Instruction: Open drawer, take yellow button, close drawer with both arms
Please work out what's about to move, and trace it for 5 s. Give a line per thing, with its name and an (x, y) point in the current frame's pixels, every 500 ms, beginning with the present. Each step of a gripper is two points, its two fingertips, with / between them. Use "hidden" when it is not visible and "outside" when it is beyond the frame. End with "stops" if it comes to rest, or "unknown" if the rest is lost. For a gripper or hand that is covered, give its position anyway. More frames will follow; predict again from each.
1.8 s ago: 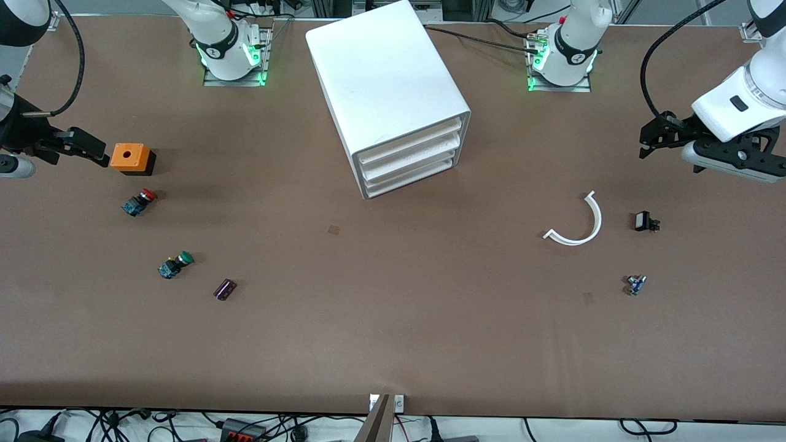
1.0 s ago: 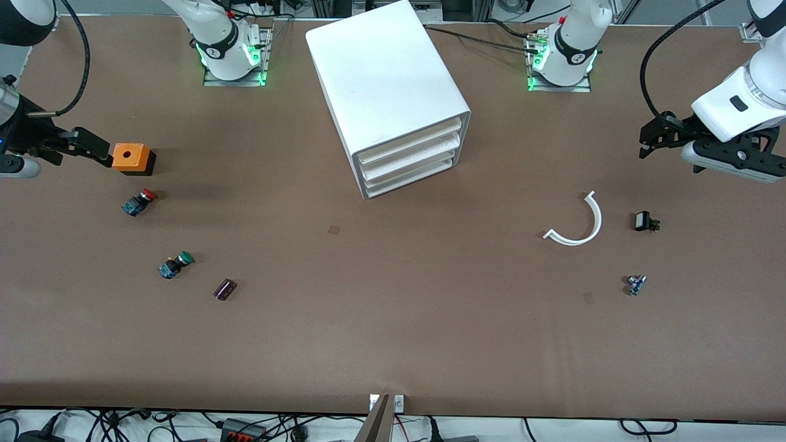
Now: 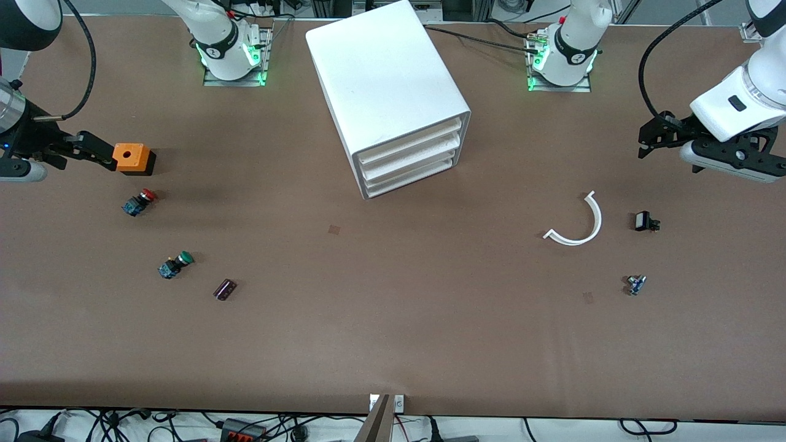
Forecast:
white top drawer: (388, 85) (388, 85) (388, 85) (388, 85) (388, 85) (388, 85) (388, 85) (388, 85) (388, 85) (389, 87) (403, 121)
robot's left gripper: (641, 155)/(691, 168) (641, 151)/(690, 164) (606, 118)/(644, 136) (544, 126)/(563, 151) (468, 151)/(473, 177) (457, 137)/(458, 160) (448, 135)/(447, 150) (443, 132)/(442, 146) (436, 132)/(436, 136) (436, 136)/(437, 140) (453, 173)/(453, 177)
robot's right gripper: (66, 165)/(113, 167) (72, 166)/(118, 167) (72, 166)/(119, 167) (74, 166)/(120, 167) (76, 168)/(122, 169) (79, 168)/(125, 169) (82, 169)/(128, 169) (84, 166)/(129, 168) (112, 166)/(157, 166) (176, 166)/(218, 175) (240, 160)/(276, 179)

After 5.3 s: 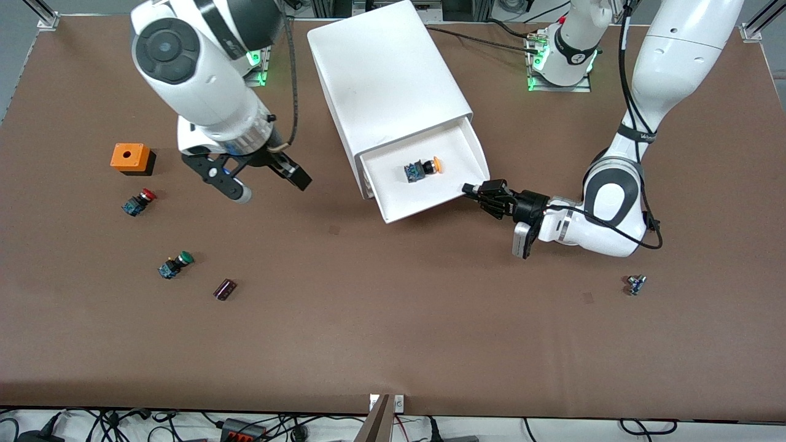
robot's left gripper: (463, 189)/(463, 192) (470, 190)/(474, 204) (491, 189)/(507, 203) (537, 198)/(570, 209) (570, 210)/(612, 222) (575, 213)/(618, 225) stops
robot's right gripper: (270, 161)/(303, 186) (339, 159)/(361, 193) (384, 166)/(399, 202) (398, 162)/(411, 197) (405, 157)/(418, 191) (407, 157)/(420, 192) (409, 159)/(422, 194) (409, 161)/(422, 195) (412, 160)/(425, 194) (419, 167)/(426, 184) (423, 170)/(429, 185)

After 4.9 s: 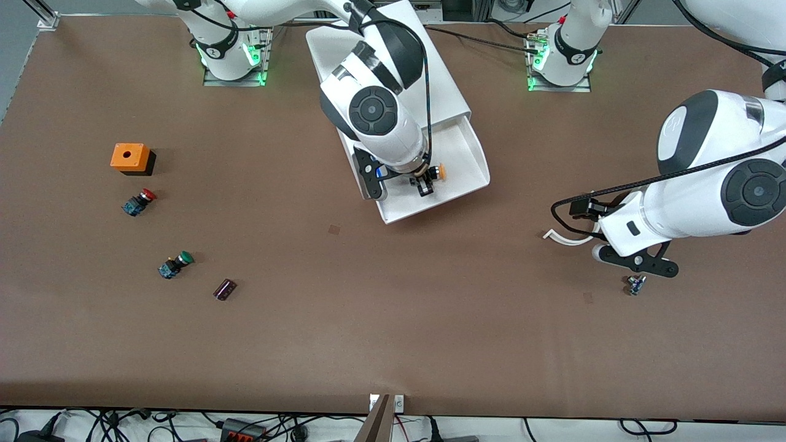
white top drawer: (411, 142) (411, 142) (411, 142) (411, 142) (411, 141) (407, 131) (399, 110) (391, 90) stops
yellow push button: (427, 173) (415, 186) (347, 199) (278, 220) (248, 230) (239, 227) (247, 228) (254, 228) stops
robot's left gripper: (576, 214)/(619, 225) (575, 216)/(619, 224) (535, 243)/(577, 240) (465, 248)/(503, 236) (433, 225)/(469, 213) (425, 203)/(460, 192) (414, 187)/(448, 176) (405, 170)/(439, 160) (402, 162)/(436, 152) (402, 158)/(436, 148) (412, 169)/(447, 160)
robot's right gripper: (422, 169)/(428, 184) (414, 183)/(420, 199) (340, 198)/(352, 211) (265, 225)/(280, 231) (241, 233)/(256, 235) (233, 231)/(247, 229) (238, 228)/(252, 224) (245, 234)/(258, 229) (225, 241)/(258, 234) (183, 230)/(226, 225) (133, 221)/(180, 220)

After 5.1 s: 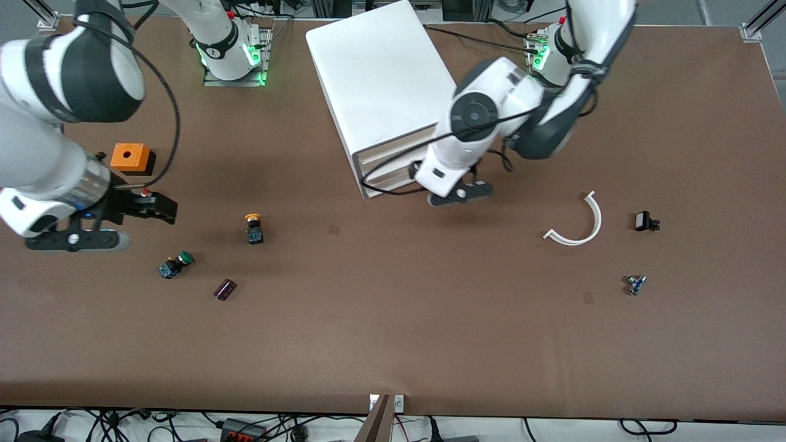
robot's left gripper: (421, 175)/(457, 167) (512, 208)/(556, 209) (612, 203)/(661, 215) (661, 176)/(716, 188) (649, 157)/(701, 169) stops
robot's right gripper: (124, 220)/(172, 220) (63, 216)/(110, 222) (17, 204)/(66, 208) (36, 193)/(85, 195) (49, 178)/(96, 181) (52, 173)/(99, 174) (50, 171)/(98, 172) (55, 163)/(102, 164) stops

